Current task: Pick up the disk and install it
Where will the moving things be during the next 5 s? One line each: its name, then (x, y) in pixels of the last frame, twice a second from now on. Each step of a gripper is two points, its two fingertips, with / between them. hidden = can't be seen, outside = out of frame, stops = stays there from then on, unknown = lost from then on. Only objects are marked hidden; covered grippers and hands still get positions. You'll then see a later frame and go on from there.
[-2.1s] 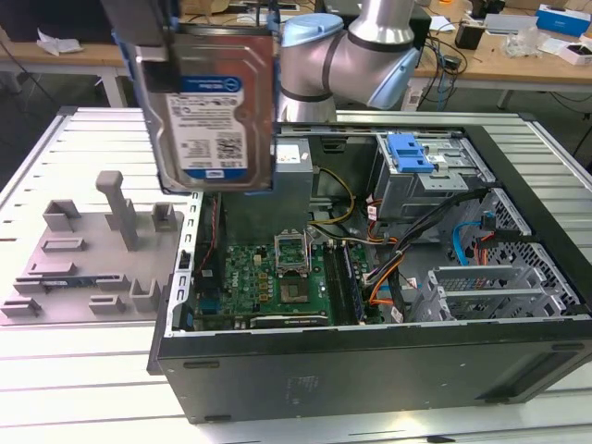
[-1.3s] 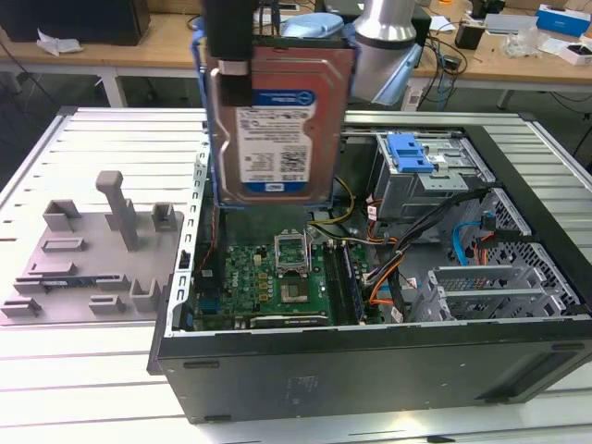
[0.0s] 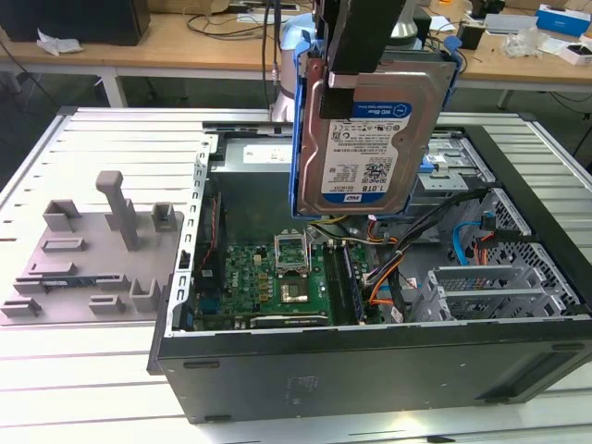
hard drive in blue caddy: (366, 136) (366, 136) (366, 136) (366, 136) (367, 139) (368, 142) (370, 145) (380, 155) (407, 166) (448, 172) (490, 176)
gripper: (327, 94)/(332, 113) (327, 94)/(332, 113) (328, 94)/(333, 113) (328, 94)/(333, 113) (328, 97)/(333, 116) (328, 100)/(333, 120) (329, 102)/(334, 122) (334, 112)/(340, 134) (373, 123)/(381, 146) (420, 128)/(431, 151) (461, 131)/(476, 154)

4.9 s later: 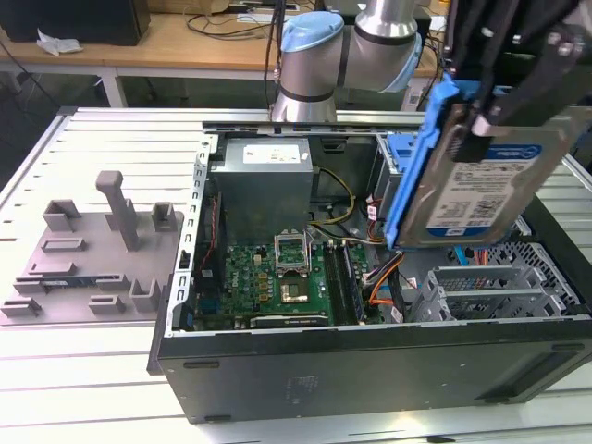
hard drive in blue caddy: (484, 175) (517, 182) (531, 185) (532, 186) (531, 185) (533, 185) (535, 187) (535, 191) (533, 196) (532, 200) (530, 204)
gripper: (452, 131)/(465, 154) (496, 137)/(512, 159) (509, 145)/(526, 167) (509, 144)/(526, 167) (507, 144)/(524, 166) (509, 144)/(526, 166) (511, 146)/(528, 168) (511, 152)/(528, 174) (510, 157)/(526, 179) (510, 161)/(526, 183) (509, 165)/(525, 188)

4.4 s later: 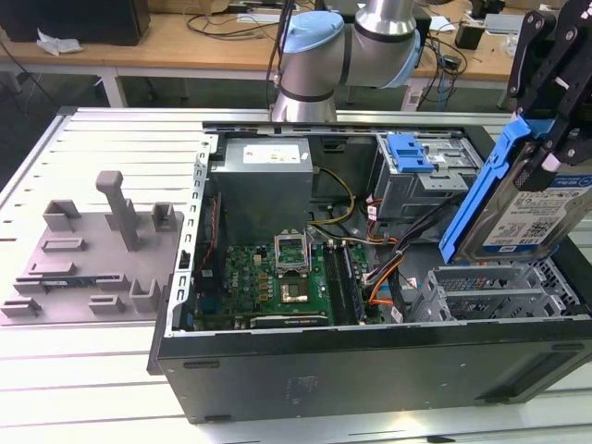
hard drive in blue caddy: (532, 199) (530, 203) (529, 207) (527, 211) (526, 216) (523, 222) (520, 228) (517, 235) (512, 244) (506, 253) (498, 267)
gripper: (509, 159)/(526, 182) (509, 164)/(525, 187) (507, 168)/(523, 191) (506, 174)/(522, 197) (506, 178)/(522, 201) (505, 184)/(520, 207) (503, 190)/(517, 214) (496, 201)/(510, 224) (490, 211)/(503, 234) (484, 221)/(496, 244) (479, 229)/(491, 252)

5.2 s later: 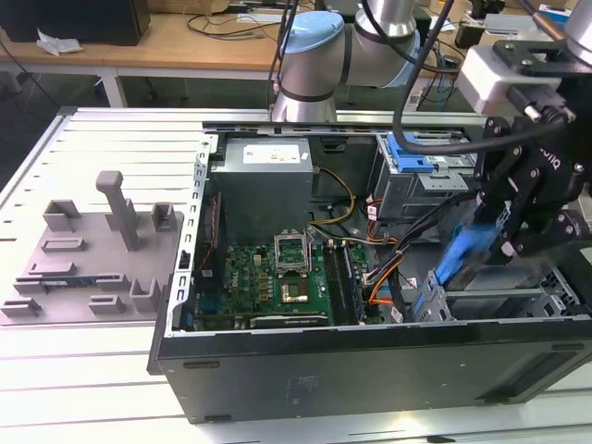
hard drive in blue caddy: (493, 276) (476, 302) stops
gripper: (477, 232)/(489, 255) (473, 226)/(493, 265) (473, 226)/(493, 265) (473, 226)/(493, 265) (473, 226)/(493, 265) (472, 225)/(493, 264) (468, 219)/(489, 253) (473, 222)/(499, 251) (476, 220)/(505, 245) (491, 219)/(521, 241) (488, 221)/(514, 244)

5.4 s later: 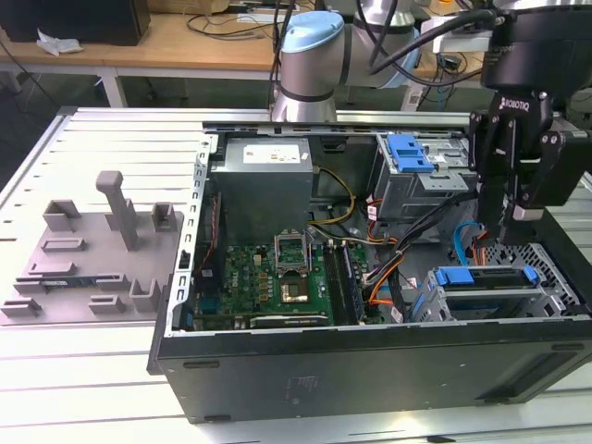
gripper: (485, 220)/(511, 242) (484, 215)/(501, 227) (478, 196)/(494, 206) (499, 194)/(516, 202) (506, 198)/(523, 207) (500, 209)/(516, 218) (499, 212)/(514, 221) (498, 217)/(509, 224) (496, 221)/(507, 228) stops

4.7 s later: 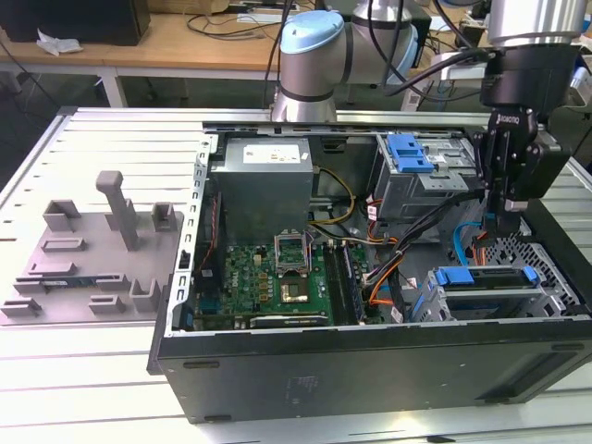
gripper: (494, 223)/(504, 230) (494, 224)/(504, 231) (492, 224)/(501, 231) (491, 224)/(501, 231) (491, 225)/(501, 232) (491, 225)/(501, 232) (494, 227)/(497, 229) (495, 225)/(498, 227) (496, 223)/(499, 225) (499, 229)/(502, 231) (502, 236)/(505, 239)

